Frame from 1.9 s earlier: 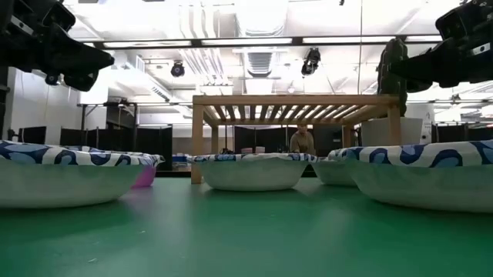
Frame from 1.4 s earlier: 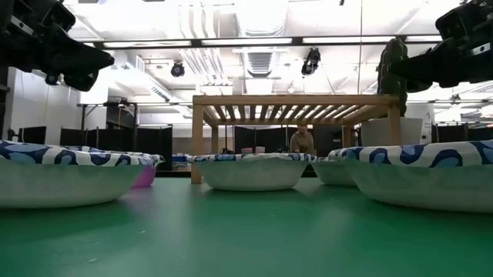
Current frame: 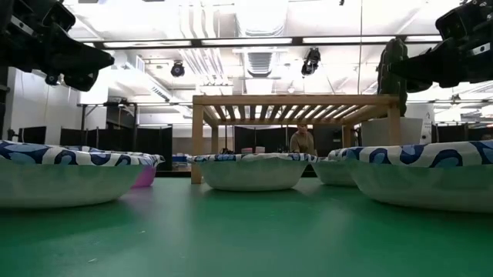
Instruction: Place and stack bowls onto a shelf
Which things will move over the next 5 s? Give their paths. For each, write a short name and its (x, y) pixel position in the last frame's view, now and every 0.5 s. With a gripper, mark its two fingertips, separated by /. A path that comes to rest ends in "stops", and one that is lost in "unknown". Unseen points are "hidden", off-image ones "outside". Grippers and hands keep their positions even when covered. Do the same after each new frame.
robot's left gripper: (112, 62)/(110, 60) (112, 62)/(110, 60) (115, 45)/(113, 43) (127, 35)/(126, 32) outside outside outside outside outside outside outside
robot's right gripper: (388, 83)/(388, 83) (388, 83)/(388, 83) (386, 83)/(386, 83) (376, 82)/(376, 82) (375, 48)/(375, 49) outside (362, 22)/(361, 23) (379, 50)/(378, 52) (356, 79)/(355, 80) (359, 92)/(358, 93) (351, 104)/(350, 104)

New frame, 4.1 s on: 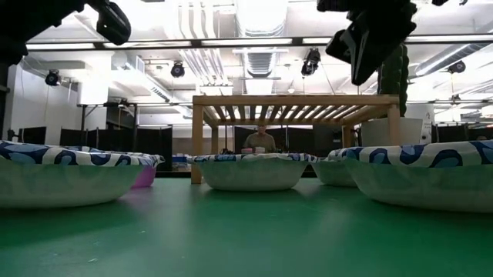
robot's right gripper: (356, 85)/(355, 85) (357, 94)/(356, 95) (350, 106)/(349, 106) (350, 108)/(349, 108) (341, 103)/(338, 105) (342, 107)/(339, 110) (351, 150)/(348, 148) (357, 175)/(354, 170) (356, 174)/(353, 169) (347, 171)/(347, 166) (347, 167)/(347, 167)

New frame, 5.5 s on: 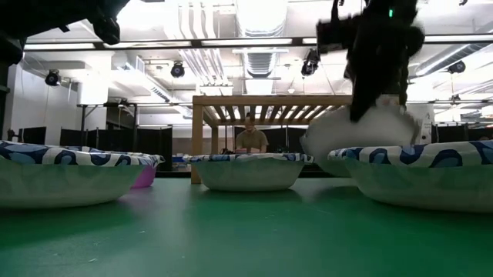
blue-patterned white paper bowl: (360, 141) (340, 65) (298, 36) (309, 59) (319, 82) (321, 88) stops
pink plastic bowl: (126, 172) (126, 172) (126, 172) (126, 172) (126, 172) (126, 172) (126, 172) (126, 172) (126, 172) (126, 172) (128, 153)
robot's left gripper: outside outside outside outside outside outside (165, 22)/(165, 22) (102, 88)/(102, 88) (108, 130)/(111, 129) (114, 156)/(121, 158) (112, 172)/(113, 173)
robot's right gripper: (352, 118)/(352, 118) (337, 22)/(337, 22) (302, 23)/(302, 23) (314, 73)/(314, 73) (317, 81)/(317, 79) (305, 64)/(309, 65) (310, 21)/(310, 28) (319, 17)/(317, 26) (321, 22)/(318, 29) (325, 33)/(321, 40) (325, 33)/(322, 40)

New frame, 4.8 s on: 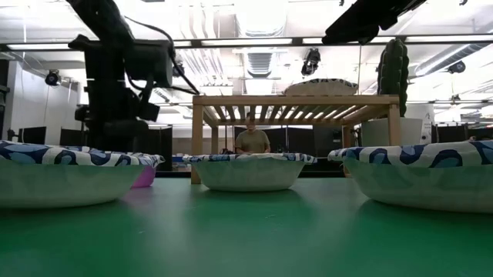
pink plastic bowl: (126, 172) (132, 123) (151, 73) (213, 44) (236, 85) (242, 91) (242, 91) (248, 91) stops
robot's left gripper: (111, 169)/(115, 172) (108, 153)/(108, 153) (148, 64)/(148, 64) (205, 49)/(205, 49) (226, 89)/(226, 89) (224, 90)/(228, 89) (205, 78)/(206, 78) (222, 90)/(222, 90) (155, 116)/(155, 116) (121, 147)/(123, 148) (117, 158)/(123, 161)
robot's right gripper: (325, 33)/(321, 40) (325, 34)/(322, 41) (326, 36)/(323, 43) (328, 38)/(325, 45) (333, 44)/(329, 51) (333, 44)/(329, 51) (333, 45)/(329, 51) (333, 46)/(329, 52) (335, 53)/(331, 58) stops

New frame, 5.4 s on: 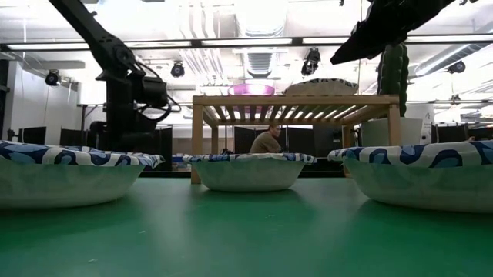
lime green plastic bowl: hidden hidden (160, 78) (221, 22) (248, 30) (255, 47) (247, 68) (248, 83) (251, 88) stops
robot's left gripper: (119, 168)/(123, 170) (120, 158)/(120, 158) (171, 72)/(171, 72) (222, 12)/(222, 12) (251, 21)/(251, 21) (256, 44)/(256, 44) (253, 62)/(253, 62) (250, 53)/(252, 52) (199, 46)/(198, 39) (160, 61)/(154, 53) (161, 48)/(157, 43)
robot's right gripper: (334, 55)/(330, 60) (334, 57)/(330, 61) (332, 46)/(327, 50) (338, 45)/(332, 50) (345, 51)/(339, 57) (345, 51)/(339, 57) (345, 51)/(339, 57) (345, 51)/(339, 57) (344, 51)/(339, 58) (343, 35)/(340, 51) (350, 54)/(352, 71)

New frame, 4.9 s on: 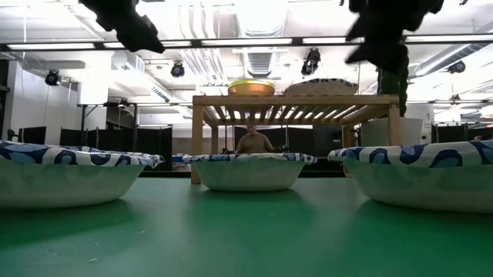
blue-patterned white paper bowl: (250, 171) (250, 171) (250, 171) (245, 125) (239, 73) (234, 21) (319, 32) (323, 61) (317, 75) stops
robot's left gripper: (162, 49)/(157, 43) (161, 56)/(157, 51) (160, 70)/(157, 67) (138, 100)/(134, 97) (136, 61)/(132, 56) (145, 44)/(141, 38) (149, 38)/(145, 33) (149, 38)/(145, 33) (149, 39)/(145, 34) (151, 42)/(146, 37) (151, 44)/(147, 39)
robot's right gripper: (345, 44)/(345, 62) (342, 68)/(343, 80) (278, 95)/(274, 99) (270, 150)/(267, 150) (262, 153)/(262, 153) outside (322, 20)/(322, 20) (319, 50)/(319, 50) (316, 56)/(318, 53) (306, 51)/(307, 51) (306, 63)/(306, 63)

